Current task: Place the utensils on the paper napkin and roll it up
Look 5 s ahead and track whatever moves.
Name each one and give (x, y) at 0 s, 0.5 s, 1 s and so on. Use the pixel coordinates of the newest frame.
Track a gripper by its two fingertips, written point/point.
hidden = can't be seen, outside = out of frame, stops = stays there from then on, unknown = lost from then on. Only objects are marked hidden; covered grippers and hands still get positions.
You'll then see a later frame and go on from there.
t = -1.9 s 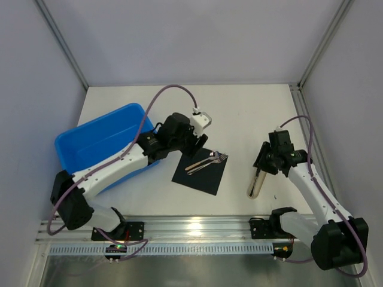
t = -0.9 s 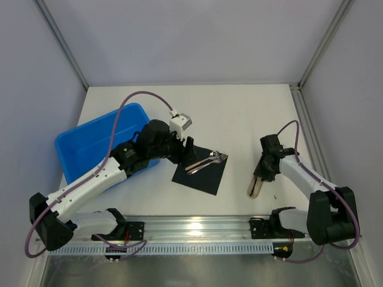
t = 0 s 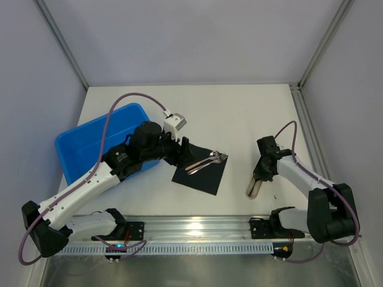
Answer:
silver table knife: (256, 176) (253, 174) (253, 174) (253, 174) (252, 172) (250, 168) (245, 161) (239, 155) hidden hidden hidden
oblong wooden tray: (257, 178) (254, 176) (254, 176) (254, 176) (253, 174) stops
robot's left gripper: (185, 151)/(196, 158) (189, 153)/(200, 160) (193, 154)/(203, 160) (193, 155)/(202, 162) (193, 156)/(203, 163) (194, 157)/(203, 163) (202, 162)/(213, 170) (216, 159)/(225, 168) (218, 156)/(227, 164) stops
robot's right gripper: (257, 178)/(258, 179) (261, 173)/(261, 173) (255, 173)/(260, 175) (253, 173)/(258, 176) (252, 172)/(256, 173) (254, 170)/(255, 170) (256, 164)/(256, 164) (240, 151)/(241, 151) (235, 148)/(235, 148) (232, 148)/(232, 148) (229, 148)/(230, 149)

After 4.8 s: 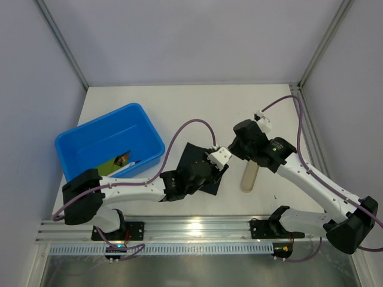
robot's left gripper: (218, 159)/(225, 166) (219, 158)/(224, 162) (219, 158)/(222, 160) (218, 158)/(220, 160) (212, 159)/(214, 161) (206, 165)/(206, 165) (208, 180)/(209, 181) (204, 194)/(206, 195) (203, 189)/(206, 192) (199, 185)/(203, 189) (201, 186)/(204, 188)
robot's right gripper: (231, 148)/(231, 148) (228, 147)/(229, 148) (228, 147)/(228, 147) (226, 146)/(227, 147) (221, 146)/(226, 148) (224, 144)/(234, 149) (241, 142)/(252, 147) (254, 144)/(265, 148) (253, 145)/(264, 149) stops

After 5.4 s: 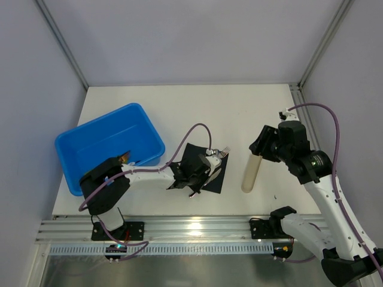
silver table knife: (205, 182) (203, 179) (209, 178) (209, 172) (211, 169) (210, 168) (208, 167) stops
robot's left gripper: (202, 186)/(202, 186) (200, 182)/(200, 182) (205, 179)/(205, 179) (207, 175)/(207, 175) (207, 173)/(207, 173) (206, 172)/(206, 172) (205, 170)/(205, 170) (204, 169)/(204, 169) (203, 166)/(205, 170) (204, 160)/(208, 166) (204, 148)/(204, 148)
robot's right gripper: (251, 147)/(262, 150) (251, 146)/(262, 150) (251, 147)/(261, 150) (250, 146)/(261, 150) (250, 146)/(260, 150) (249, 146)/(260, 149) (249, 146)/(260, 150) (249, 146)/(260, 150) (249, 147)/(260, 150) (246, 148)/(257, 151) (244, 151)/(251, 152)

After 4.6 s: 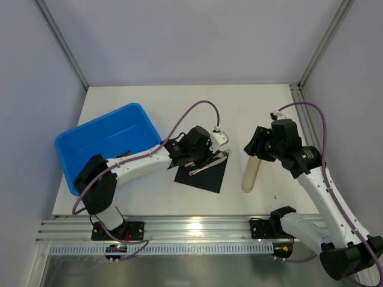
robot's left gripper: (206, 157)/(209, 161) (200, 151)/(200, 151) (198, 155)/(198, 155) (197, 161)/(197, 161) (197, 162)/(197, 162) (195, 157)/(195, 157) (190, 157)/(190, 157) (189, 158)/(189, 158) (191, 158)/(191, 158) (192, 159)/(192, 159) (188, 152)/(189, 152)
robot's right gripper: (246, 149)/(256, 152) (243, 156)/(244, 156) (225, 169)/(225, 169) (220, 175)/(220, 175) (220, 178)/(220, 178) (224, 164)/(224, 164) (240, 146)/(240, 146) (236, 145)/(236, 145) (231, 147)/(231, 147) (227, 149)/(227, 149) (233, 145)/(233, 145)

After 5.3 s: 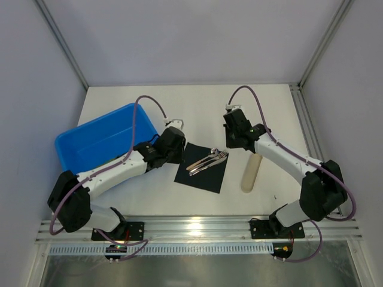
robot's left gripper: (180, 156)/(184, 157) (175, 179)/(181, 177) (168, 181)/(175, 178) (170, 181)/(176, 178) (176, 176)/(176, 176) (176, 174)/(176, 174) (184, 168)/(184, 168) (193, 165)/(193, 165) stops
robot's right gripper: (231, 143)/(231, 143) (224, 155)/(224, 155) (222, 157)/(223, 156) (222, 156)/(223, 156) (222, 156)/(222, 156) (218, 158)/(218, 158) (209, 162)/(210, 162) (208, 167)/(210, 166) (199, 172)/(203, 172) (195, 172)/(198, 172) (195, 172)/(196, 172)

